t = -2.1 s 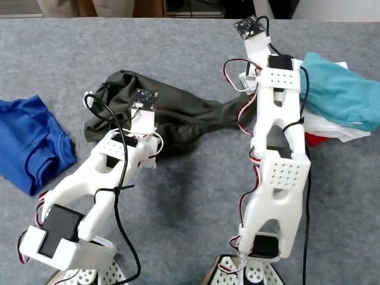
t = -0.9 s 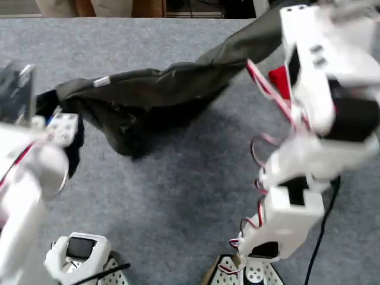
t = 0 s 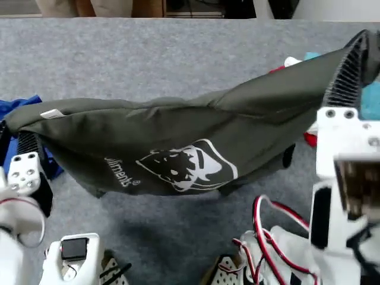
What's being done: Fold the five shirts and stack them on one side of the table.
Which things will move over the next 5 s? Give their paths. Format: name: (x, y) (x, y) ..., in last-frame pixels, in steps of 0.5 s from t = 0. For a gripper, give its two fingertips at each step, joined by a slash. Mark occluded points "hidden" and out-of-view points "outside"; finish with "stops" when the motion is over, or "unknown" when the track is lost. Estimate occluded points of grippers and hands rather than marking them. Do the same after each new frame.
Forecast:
olive green printed T-shirt: (190, 134) (179, 148) (174, 163) (179, 169) (180, 169) (180, 169) (178, 167) (174, 164) stops
left gripper: (9, 121)/(26, 125) (56, 117)/(66, 119) (81, 145)/(90, 148) (84, 150)/(93, 152) (78, 147)/(87, 149) stops
right gripper: (363, 33)/(378, 34) (298, 65)/(309, 62) (247, 133)/(255, 128) (248, 156)/(258, 140) (250, 196)/(253, 175) (234, 210)/(234, 191) (232, 185)/(233, 174) (228, 146)/(228, 137) (238, 141)/(238, 124) (244, 153)/(245, 132) (249, 168)/(251, 145)

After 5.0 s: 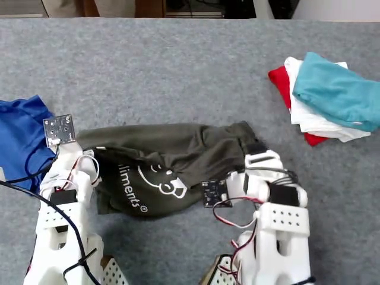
right gripper: (249, 168)/(251, 145) (248, 163)/(254, 145) (250, 171)/(255, 157) (245, 178)/(247, 165) (239, 175)/(239, 162) (239, 176)/(240, 164) (240, 179)/(242, 168) (242, 178)/(242, 167) (243, 177)/(243, 165) (244, 175)/(244, 163) (246, 169)/(245, 157)

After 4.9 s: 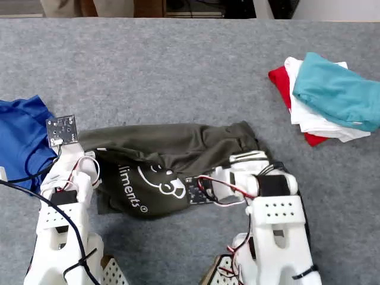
right gripper: (245, 170)/(244, 158) (252, 164)/(251, 151) (250, 165)/(250, 152) (249, 164)/(249, 152) (249, 159)/(249, 146) (248, 158)/(248, 145) (248, 163)/(248, 150) (249, 166)/(249, 154) (247, 163)/(246, 153) (245, 154)/(245, 145) (251, 150)/(251, 141)

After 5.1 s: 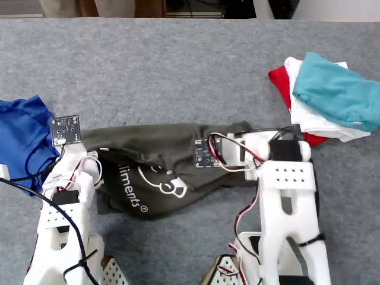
olive green printed T-shirt: (175, 163) (175, 163) (174, 157) (174, 139) (181, 127) (204, 114) (211, 134) (199, 138) (180, 119) (177, 120) (179, 139)
left gripper: (81, 147)/(90, 148) (81, 147)/(90, 148) (67, 118)/(77, 120) (34, 83)/(47, 88) (9, 80)/(25, 86) (8, 90)/(25, 96) (14, 115)/(30, 124) (29, 101)/(43, 109) (55, 63)/(68, 68) (71, 63)/(81, 66) (81, 101)/(90, 103)
right gripper: (252, 150)/(252, 141) (252, 145)/(254, 136) (256, 120)/(262, 113) (279, 81)/(290, 70) (332, 33)/(345, 25) (367, 16)/(377, 10) (373, 45)/(379, 37) (333, 26)/(348, 21) (275, 12)/(288, 5) (261, 32)/(270, 25) (256, 87)/(264, 80)

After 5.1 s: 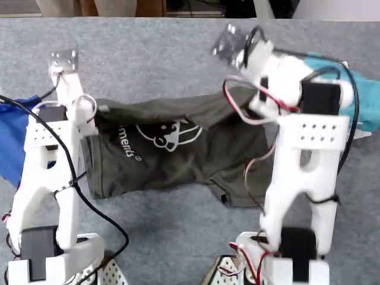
left gripper: (83, 110)/(92, 112) (93, 139)/(102, 140) (103, 167)/(112, 169) (105, 178)/(119, 182) (96, 170)/(116, 175) (72, 140)/(94, 141) (82, 126)/(101, 122) (86, 130)/(103, 126) (83, 126)/(100, 123) (101, 146)/(118, 147) (92, 168)/(107, 170)
right gripper: (255, 100)/(262, 93) (261, 131)/(268, 124) (267, 163)/(273, 156) (268, 178)/(275, 167) (265, 178)/(275, 162) (256, 154)/(269, 138) (246, 115)/(261, 104) (245, 116)/(260, 106) (243, 111)/(258, 100) (249, 121)/(263, 109) (249, 131)/(263, 121)

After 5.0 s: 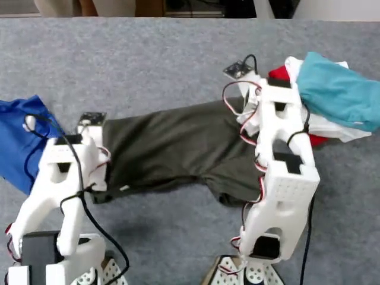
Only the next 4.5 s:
left gripper: (92, 168)/(107, 170) (90, 153)/(105, 154) (88, 137)/(103, 138) (86, 122)/(102, 123) (84, 122)/(103, 123) (82, 160)/(100, 163) (81, 172)/(100, 175) stops
right gripper: (249, 131)/(263, 121) (250, 128)/(264, 118) (251, 124)/(265, 114) (254, 121)/(268, 110) (261, 131)/(273, 117) (258, 185)/(260, 165) (252, 202)/(251, 185) (252, 196)/(252, 182) (252, 185)/(251, 173) (249, 161)/(248, 147)

